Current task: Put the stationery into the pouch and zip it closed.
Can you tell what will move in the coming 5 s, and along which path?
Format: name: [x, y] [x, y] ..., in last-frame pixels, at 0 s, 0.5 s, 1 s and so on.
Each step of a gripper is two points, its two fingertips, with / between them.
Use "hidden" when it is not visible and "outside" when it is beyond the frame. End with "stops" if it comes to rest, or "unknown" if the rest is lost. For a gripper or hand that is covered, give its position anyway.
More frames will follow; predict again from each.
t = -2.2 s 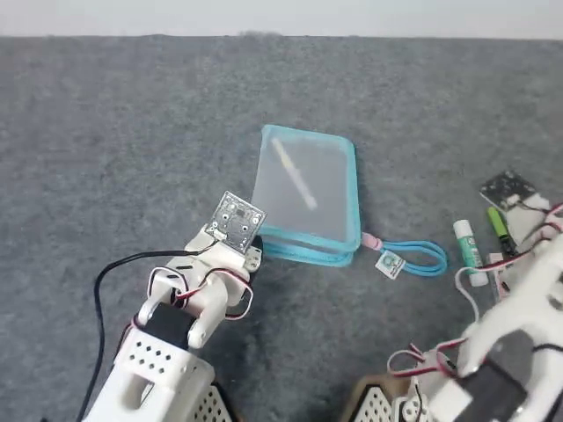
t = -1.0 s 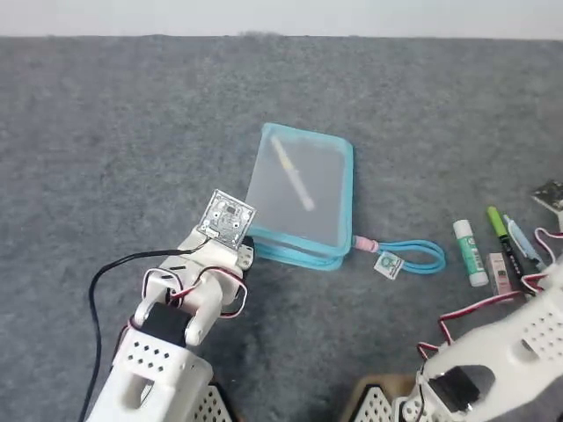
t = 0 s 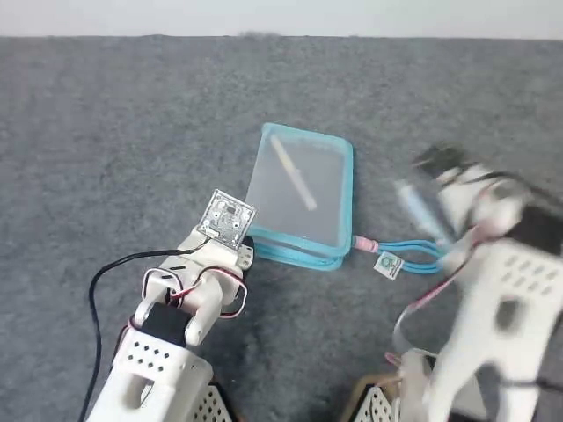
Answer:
translucent blue zip pouch: [301, 195] [301, 195] [301, 195] [274, 180] [276, 183] [286, 190] [293, 197] [305, 209] stops
cream white pen: [293, 173] [293, 173] [293, 173] [259, 156] [266, 155] [288, 161] [299, 168] [312, 179] [317, 185] stops
light blue pen: [434, 226] [336, 287] [341, 275] [308, 216] [292, 208] [292, 217] [296, 223] [305, 234] [309, 239] stops
green and black highlighter: hidden [508, 261] [508, 261] [508, 261] [508, 261] [508, 261] [508, 261] [508, 261] [508, 261] [508, 261] [487, 255]
left gripper: [248, 229]/[252, 234] [248, 229]/[252, 234] [248, 229]/[252, 234] [241, 224]/[245, 229] [239, 225]/[243, 229] [236, 225]/[240, 229] [242, 233]/[247, 237] [251, 244]/[255, 249] stops
right gripper: [442, 250]/[452, 244] [340, 295]/[347, 286] [322, 266]/[330, 258] [294, 204]/[303, 198] [285, 198]/[307, 185] [342, 209]/[367, 193] [440, 232]/[464, 219] [489, 255]/[513, 243] [497, 269]/[521, 257] [504, 274]/[520, 265] [487, 269]/[497, 264]

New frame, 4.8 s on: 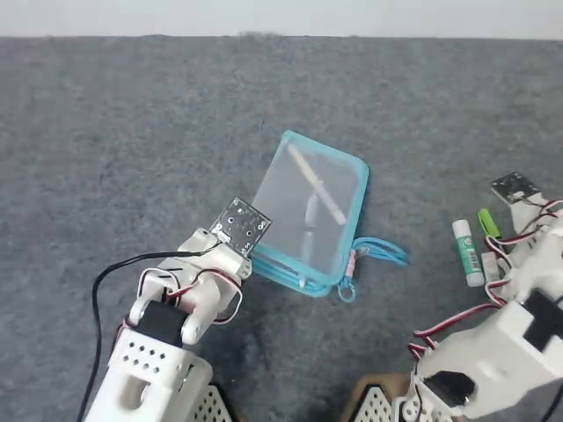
translucent blue zip pouch: [305, 214] [307, 211] [308, 207] [308, 207] [308, 207] [279, 187] [263, 173] [268, 174] [270, 178] [273, 182] [274, 183]
cream white pen: [317, 185] [318, 182] [319, 179] [319, 179] [319, 179] [276, 160] [255, 148] [262, 147] [267, 150] [272, 153] [273, 154]
light blue pen: [309, 239] [309, 235] [310, 231] [310, 231] [310, 229] [287, 194] [275, 170] [280, 168] [281, 173] [283, 179] [283, 180]
green and black highlighter: [508, 261] [456, 247] [405, 232] [328, 290] [327, 281] [321, 235] [314, 199] [304, 188] [293, 188] [281, 187] [279, 187]
left gripper: [248, 244]/[252, 249] [248, 237]/[252, 242] [247, 230]/[252, 235] [247, 230]/[252, 235] [247, 230]/[252, 235] [243, 224]/[248, 229] [241, 220]/[246, 225] [240, 220]/[244, 224] [234, 220]/[239, 224] [229, 220]/[233, 224] [228, 220]/[232, 224]
right gripper: [507, 274]/[516, 269] [458, 262]/[468, 255] [410, 249]/[420, 242] [333, 298]/[339, 288] [317, 280]/[324, 271] [311, 231]/[319, 224] [306, 198]/[320, 190] [331, 203]/[353, 194] [400, 233]/[424, 225] [469, 264]/[494, 256] [486, 278]/[509, 271]

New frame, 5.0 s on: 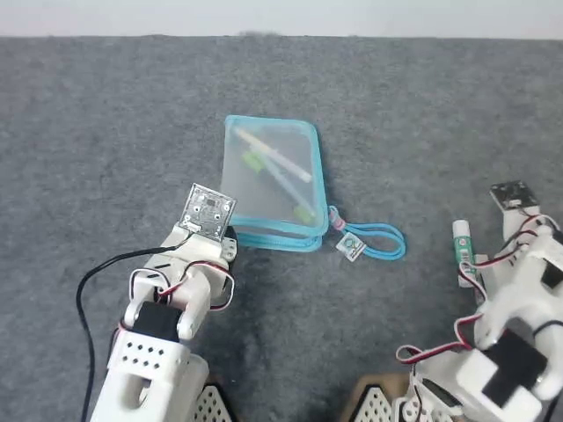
translucent blue zip pouch: [274, 183] [274, 183] [274, 183] [274, 183] [274, 183] [285, 183] [276, 179] [270, 176] [281, 179] stops
cream white pen: [273, 154] [273, 154] [273, 154] [273, 154] [273, 154] [283, 156] [267, 153] [259, 149] [272, 152] stops
green and black highlighter: [279, 187] [279, 187] [279, 187] [279, 187] [279, 187] hidden hidden [268, 168] [278, 171] stops
pink eraser: [482, 280] hidden hidden hidden [374, 248] hidden [295, 229] hidden [273, 179] stops
green and white glue stick: [464, 253] [457, 253] [450, 252] [450, 252] hidden [450, 252] stops
left gripper: [228, 220]/[232, 224] [228, 220]/[232, 224] [228, 220]/[232, 224] [228, 220]/[232, 224] [228, 220]/[232, 224] [243, 222]/[247, 227] [248, 222]/[252, 226] [251, 221]/[255, 225] [250, 222]/[254, 226] [250, 223]/[254, 228] [243, 222]/[247, 227]
right gripper: [486, 278]/[509, 271] [468, 278]/[494, 273] [468, 284]/[493, 279] [472, 287]/[487, 282] [374, 256]/[388, 248] [281, 247]/[293, 237] [278, 216]/[292, 207] [292, 201]/[312, 191] [412, 220]/[432, 213] [445, 265]/[467, 265] [442, 273]/[464, 274]

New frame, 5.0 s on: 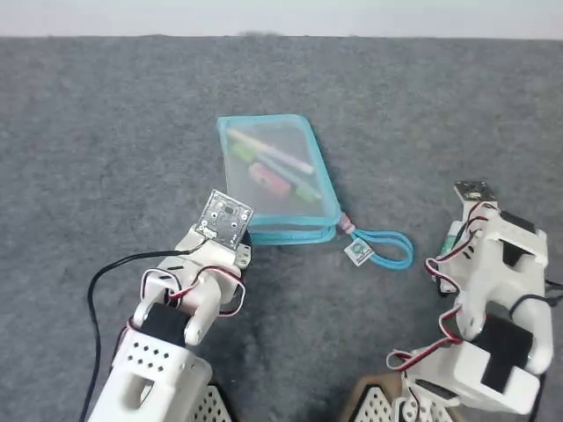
cream white pen: [270, 151] [270, 151] [270, 151] [270, 151] [270, 151] [270, 151] [270, 151] [266, 150] [257, 149] [263, 150] [267, 150]
green and black highlighter: [275, 172] [275, 172] [275, 172] [275, 172] [275, 173] [274, 173] [274, 173] [272, 171] [262, 163] [267, 164] [271, 165]
pink eraser: [269, 179] [269, 179] [269, 179] [269, 179] [269, 180] [269, 180] [269, 180] [266, 178] [247, 168] [245, 164] [247, 163]
green and white glue stick: [450, 252] [450, 252] [450, 252] hidden [501, 252] [422, 253] [325, 255] [293, 225] [273, 196] [265, 185] [264, 183]
right gripper: [442, 273]/[464, 274] [492, 253]/[514, 254] [442, 246]/[466, 251] [439, 254]/[461, 260] [484, 264]/[502, 262] [417, 266]/[433, 260] [322, 266]/[336, 256] [286, 230]/[300, 221] [271, 206]/[291, 193] [317, 230]/[338, 217] [336, 240]/[357, 227]

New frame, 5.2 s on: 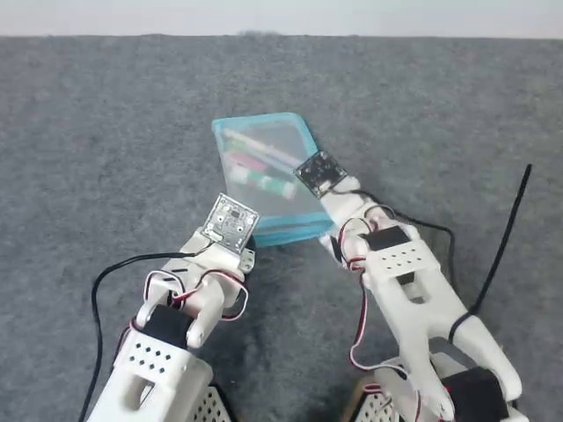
translucent blue zip pouch: [277, 179] [274, 178] [284, 181] [312, 200] [315, 209] [306, 211] [252, 186] [249, 185] [261, 192] [273, 198] [283, 205]
cream white pen: [267, 150] [261, 149] [279, 152] [328, 175] [336, 187] [326, 185] [265, 156] [261, 156] [278, 165] [295, 175] [309, 185]
light blue pen: [280, 167] [274, 164] [287, 165] [323, 189] [329, 201] [321, 200] [263, 171] [260, 170] [275, 178] [289, 186] [300, 194]
green and black highlighter: [271, 165] [267, 162] [281, 165] [318, 192] [324, 203] [313, 200] [258, 171] [255, 171] [269, 179] [283, 188] [295, 196]
pink eraser: [247, 163] [244, 161] [255, 161] [299, 175] [306, 182] [296, 179] [237, 160] [234, 159] [250, 165] [265, 172] [278, 178]
green and white glue stick: [264, 183] [260, 182] [267, 180] [296, 197] [299, 205] [289, 202] [237, 179] [234, 178] [247, 184] [259, 190] [268, 196]
left gripper: [249, 226]/[253, 230] [249, 226]/[253, 230] [249, 226]/[253, 230] [251, 231]/[255, 235] [245, 232]/[250, 237] [235, 231]/[239, 236] [194, 219]/[201, 222] [193, 219]/[199, 222] [196, 218]/[202, 221] [199, 217]/[205, 220] [201, 217]/[207, 220]
right gripper: [333, 237]/[355, 224] [331, 235]/[338, 229] [327, 249]/[334, 243] [308, 285]/[315, 279] [312, 294]/[331, 271] [325, 290]/[364, 242] [335, 291]/[371, 261] [287, 276]/[311, 255] [275, 277]/[293, 261] [264, 278]/[275, 268] [254, 281]/[260, 275]

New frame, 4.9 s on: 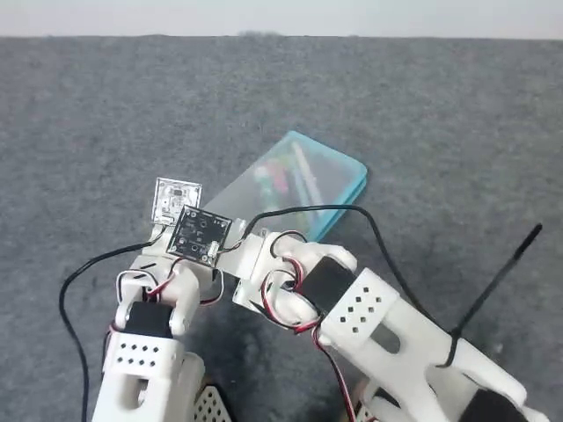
translucent blue zip pouch: [283, 204] [281, 209] [270, 199] [268, 198] [267, 197] [266, 196] [265, 195] [263, 181] [262, 166] [264, 165] [267, 167]
cream white pen: [309, 183] [311, 192] [294, 171] [292, 170] [291, 170] [289, 171] [288, 171] [279, 158] [270, 145] [279, 148] [292, 155]
light blue pen: [300, 193] [303, 200] [289, 182] [287, 181] [285, 181] [283, 182] [281, 182] [276, 169] [270, 156] hidden hidden
green and black highlighter: [295, 194] [295, 204] [282, 185] [281, 184] [279, 184] [277, 184] [275, 185] [271, 172] [266, 159] hidden hidden
pink eraser: [278, 177] [279, 184] [264, 170] [262, 168] [261, 168] [259, 169] [258, 169] [252, 156] [246, 143] [257, 145] [272, 149]
green and white glue stick: [269, 195] [266, 200] [255, 188] [255, 187] [254, 188] [253, 188] [252, 188] [249, 177] [246, 165] [253, 162] [262, 161]
left gripper: [201, 216]/[208, 220] [197, 218]/[203, 221] [198, 218]/[204, 221] [198, 218]/[204, 221] [198, 218]/[204, 221] [197, 218]/[203, 221] [197, 218]/[203, 221] [195, 214]/[207, 215] [192, 210]/[211, 210] [210, 214]/[235, 217] [233, 220]/[265, 228]
right gripper: [255, 279]/[260, 273] [252, 291]/[256, 285] [260, 297]/[266, 288] [294, 298]/[335, 223] [288, 284]/[329, 222] [283, 270]/[323, 221] [277, 256]/[318, 220] [284, 233]/[309, 211] [290, 210]/[300, 202] [288, 208]/[295, 202] [283, 210]/[290, 205]

